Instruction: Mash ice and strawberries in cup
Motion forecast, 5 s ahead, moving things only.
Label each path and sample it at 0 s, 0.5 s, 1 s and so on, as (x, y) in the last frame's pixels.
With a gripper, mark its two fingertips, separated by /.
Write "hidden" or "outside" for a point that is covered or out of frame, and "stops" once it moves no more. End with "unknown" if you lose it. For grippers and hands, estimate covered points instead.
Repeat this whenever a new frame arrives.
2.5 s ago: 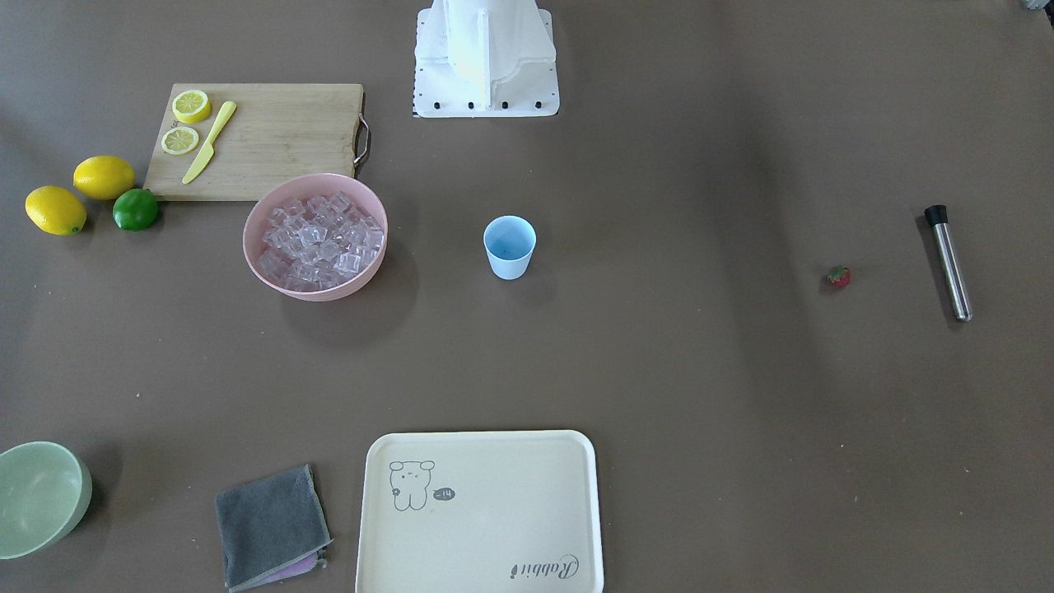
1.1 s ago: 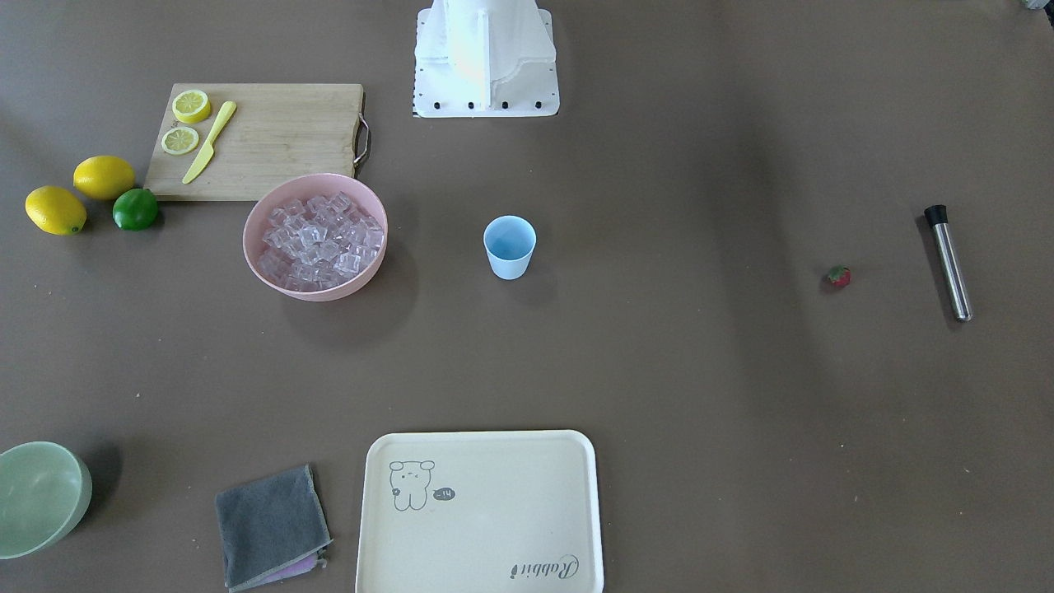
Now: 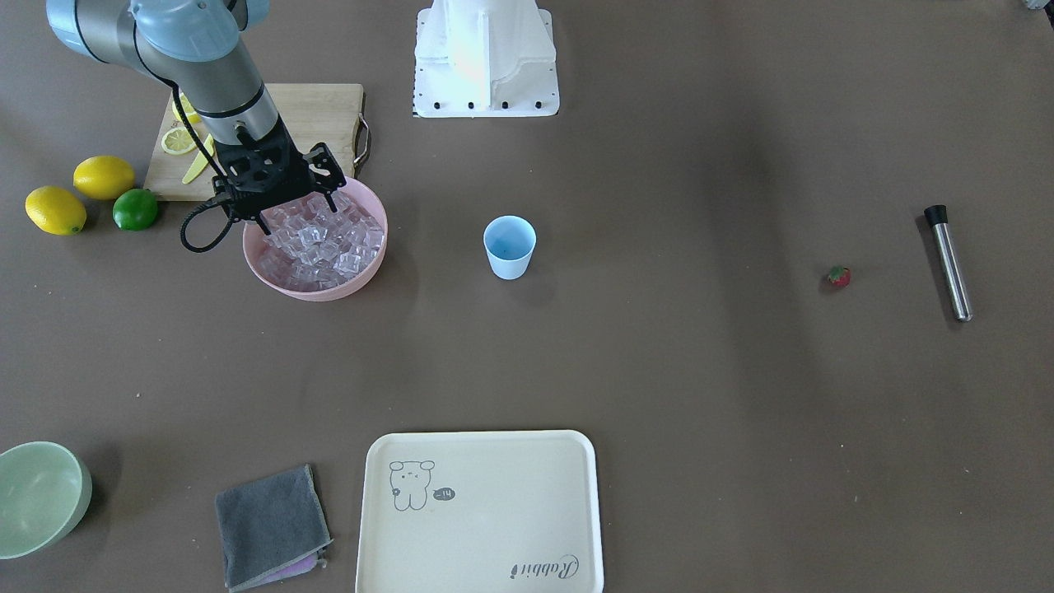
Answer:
clear ice cube: (310, 236) (310, 236) (310, 236) (310, 236) (315, 235) (386, 229) (456, 223) (492, 228) (500, 241) (507, 254) (507, 254)
robot's right gripper: (333, 211)/(272, 231) (335, 224)/(292, 236) (329, 231)/(290, 241) (322, 235)/(303, 240) (322, 237)/(307, 240) (372, 231)/(356, 235) (470, 215)/(454, 217) (513, 222)/(498, 224) (523, 226)/(508, 228) (512, 221)/(460, 229) (408, 230)/(344, 237)

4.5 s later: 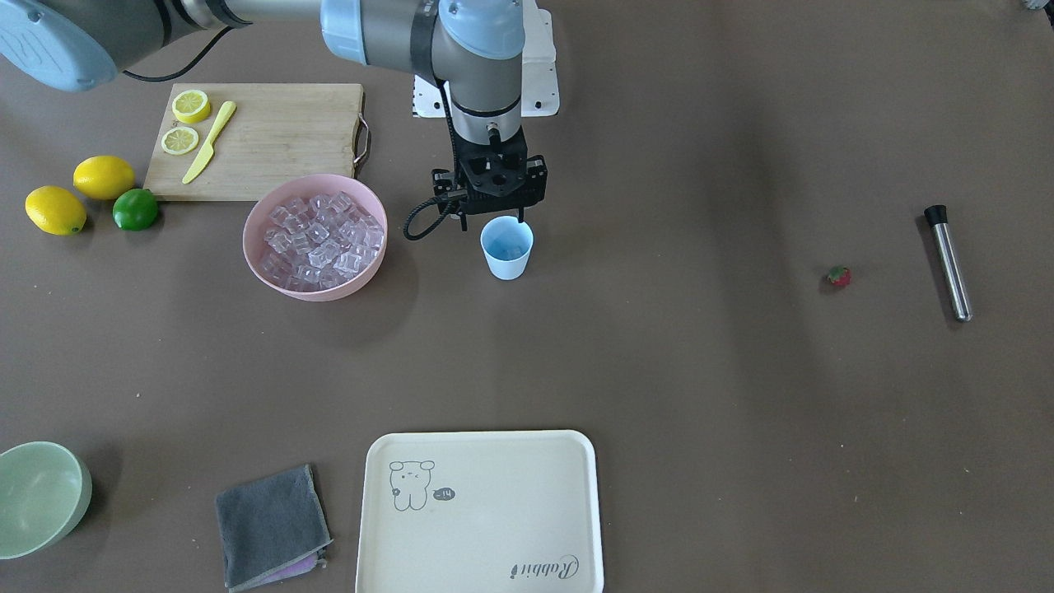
robot's right gripper: (515, 221)/(464, 229) (411, 229)/(347, 237) (375, 232)/(311, 248) (362, 240)/(306, 271) (375, 249)/(325, 281) (367, 255)/(326, 281) (357, 249)/(327, 269) (360, 243)/(328, 266) (355, 250)/(324, 275) stops

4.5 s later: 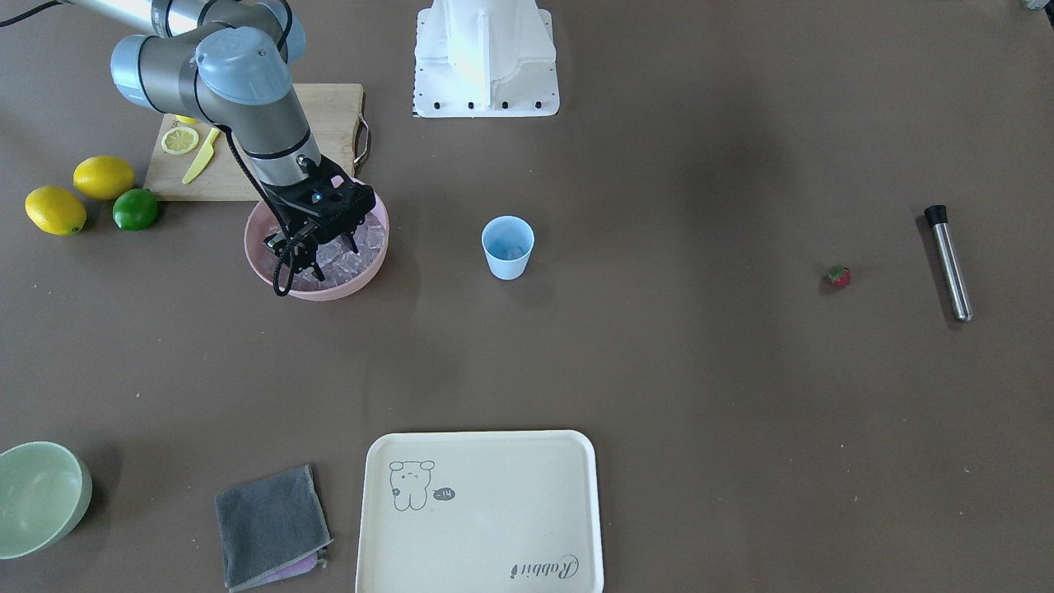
clear ice cube: (333, 252) (334, 251) (335, 251) (348, 248) (407, 234) (467, 220) (491, 224) (498, 237) (506, 250) stops
robot's right gripper: (354, 254)/(322, 278) (353, 254)/(325, 276) (348, 259)/(334, 269) (346, 247)/(332, 258) (395, 225)/(379, 234) (485, 209)/(469, 216) (512, 212)/(496, 218) (512, 216)/(496, 222) (515, 217)/(498, 223) (520, 205)/(466, 225) (436, 210)/(376, 231)

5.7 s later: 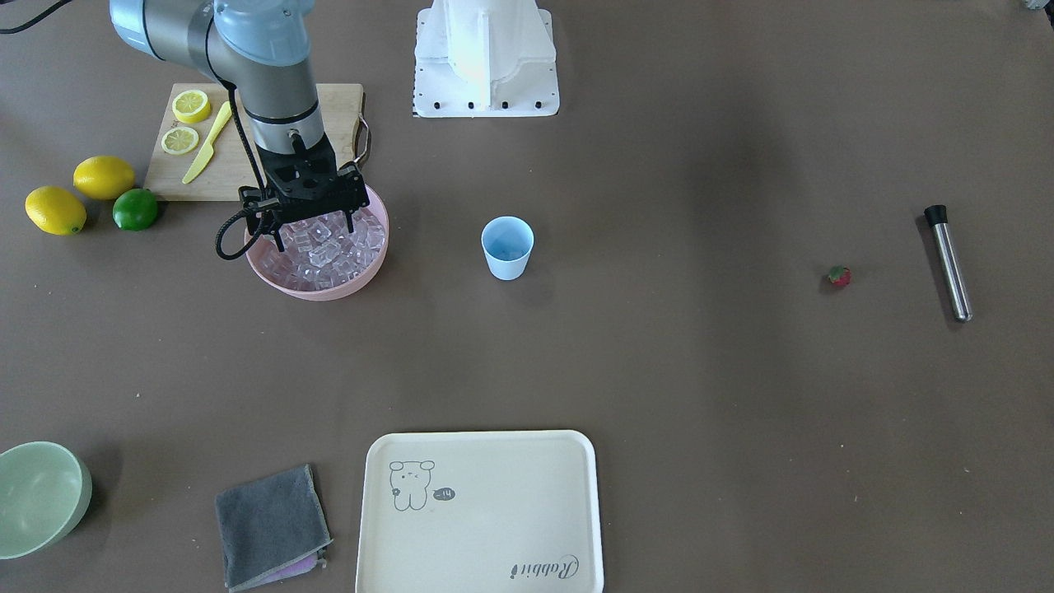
clear ice cube: (323, 254) (323, 254) (323, 254) (323, 254) (323, 254) (323, 253) (323, 251) (323, 249) (331, 245) (380, 234) (429, 231)
robot's right gripper: (348, 231)/(285, 249) (326, 227)/(263, 242) (338, 219)/(278, 235) (358, 229)/(301, 245) (353, 237)/(297, 254) (344, 245)/(298, 259) (333, 252)/(305, 261) (330, 253)/(310, 260) (336, 244)/(315, 251) (427, 224)/(406, 231) (523, 196)/(502, 202)

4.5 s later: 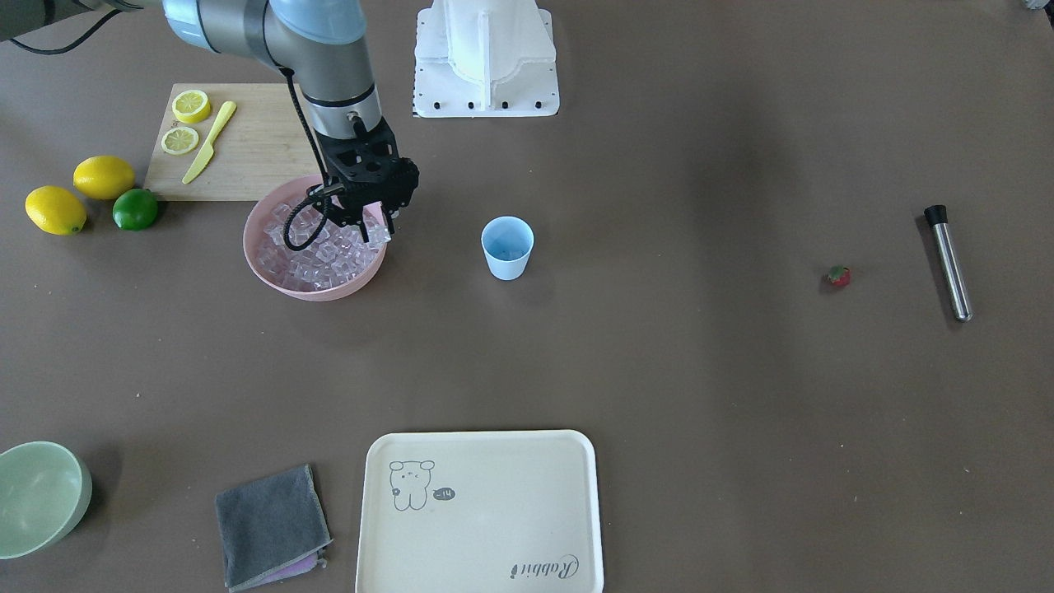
clear ice cube: (379, 234) (428, 232) (476, 229) (514, 231) (506, 250) stops
robot's left gripper: outside outside outside outside outside outside outside/(1050, 210) (983, 242)/(928, 246) (915, 251)/(862, 254) (880, 270)/(828, 268) (861, 277)/(811, 273)
robot's right gripper: (423, 226)/(402, 233) (521, 196)/(500, 203) (529, 212)/(508, 218) (527, 229)/(507, 234) (527, 226)/(493, 235) (446, 232)/(383, 249) (276, 268)/(202, 293) (92, 277)/(6, 308) outside outside outside

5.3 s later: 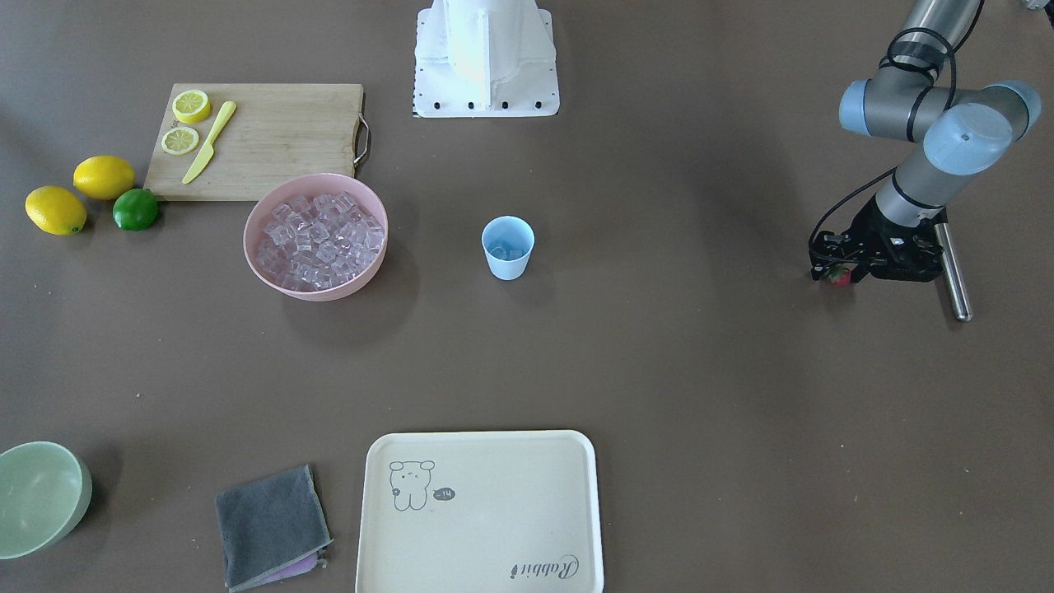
red strawberry: (838, 277) (828, 282) (818, 287) (808, 293) (715, 274) (614, 254) (562, 240) (533, 228) (509, 222) (510, 241) (509, 251)
robot's left gripper: (857, 278)/(812, 275) (846, 282)/(824, 280) (854, 286)/(834, 285) (816, 296)/(794, 296) (696, 284)/(673, 286) (581, 247)/(558, 250) (529, 224)/(506, 225) (520, 221)/(497, 221) (516, 226)/(493, 226) (524, 229)/(492, 230) (578, 235)/(519, 234)

